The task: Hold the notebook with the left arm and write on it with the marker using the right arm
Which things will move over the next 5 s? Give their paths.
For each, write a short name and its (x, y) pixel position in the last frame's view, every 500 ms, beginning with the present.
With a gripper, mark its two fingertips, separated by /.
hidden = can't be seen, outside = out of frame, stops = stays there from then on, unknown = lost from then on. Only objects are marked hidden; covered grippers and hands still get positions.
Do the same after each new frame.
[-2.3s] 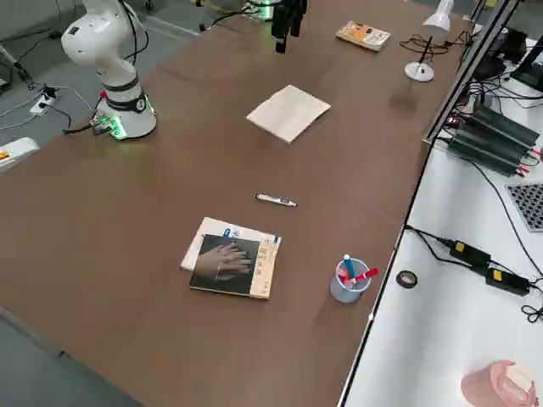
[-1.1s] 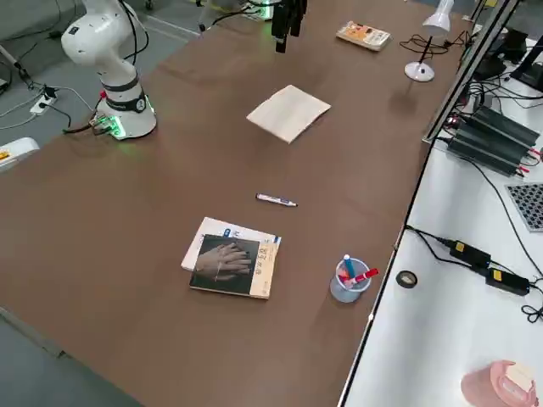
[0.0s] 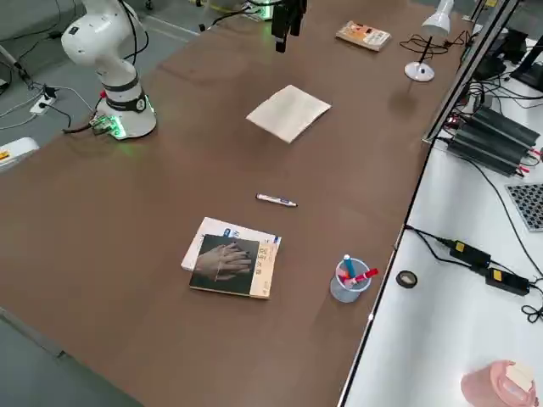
right gripper: outside outside (319, 15)/(329, 7) (313, 37)/(322, 28) (306, 64)/(314, 54) (303, 77)/(308, 72) (303, 84)/(305, 82) (302, 89)/(304, 87) (301, 94)/(304, 92) (302, 97)/(305, 96) (304, 100)/(306, 98)

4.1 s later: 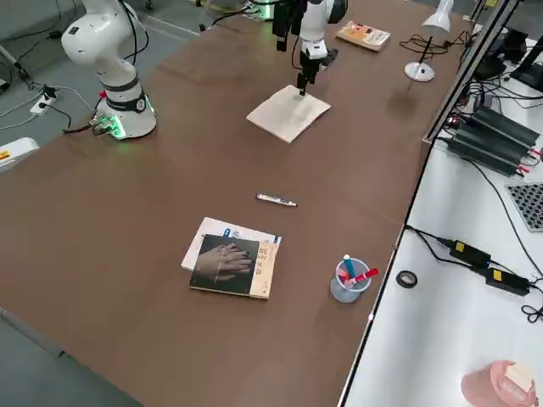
left gripper: (282, 50)/(295, 34) (282, 50)/(296, 34) (282, 50)/(296, 34) (282, 50)/(296, 34) (282, 50)/(296, 34) (282, 50)/(296, 34) (282, 50)/(296, 34) (283, 57)/(297, 41) (285, 74)/(299, 57) (287, 101)/(299, 83) (287, 141)/(296, 123)

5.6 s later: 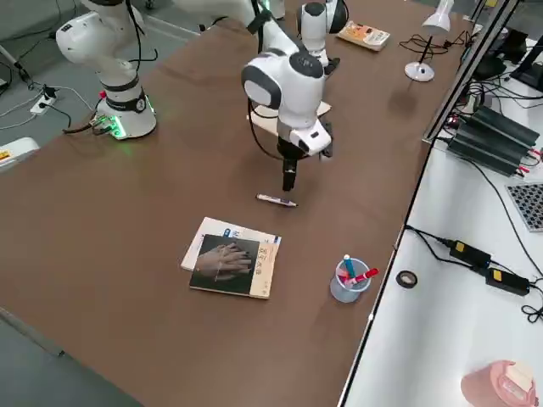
left gripper: (287, 190)/(292, 171) (286, 205)/(289, 185) (283, 208)/(286, 188) (280, 211)/(284, 191) (277, 215)/(281, 193) (277, 215)/(280, 194) (276, 215)/(279, 194) (276, 211)/(279, 195) (276, 207)/(278, 196) (276, 203)/(277, 197) (277, 163)/(280, 158)

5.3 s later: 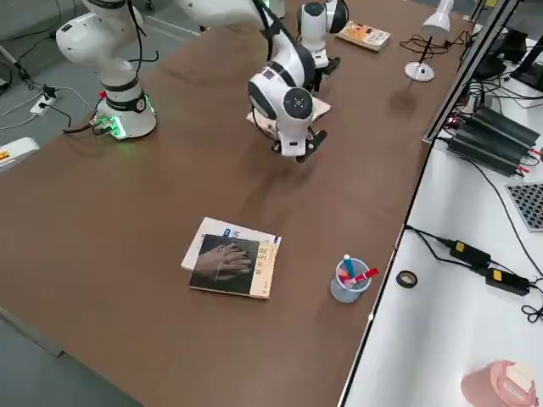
left gripper: (277, 139)/(281, 134) (274, 128)/(278, 123) (270, 116)/(274, 112) (267, 109)/(272, 105) (266, 109)/(270, 105) (264, 109)/(269, 105) (264, 110)/(268, 106) (263, 111)/(267, 107) (262, 113)/(267, 109) stops

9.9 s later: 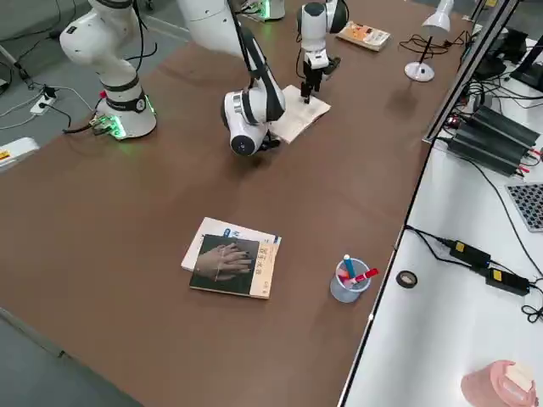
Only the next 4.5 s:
left gripper: (270, 120)/(274, 116) (270, 120)/(274, 116) (270, 120)/(275, 115) (271, 119)/(275, 114) (272, 116)/(277, 112) (273, 114)/(277, 110) (274, 113)/(278, 109) (275, 111)/(279, 107) (270, 105)/(274, 101) (256, 117)/(261, 113)

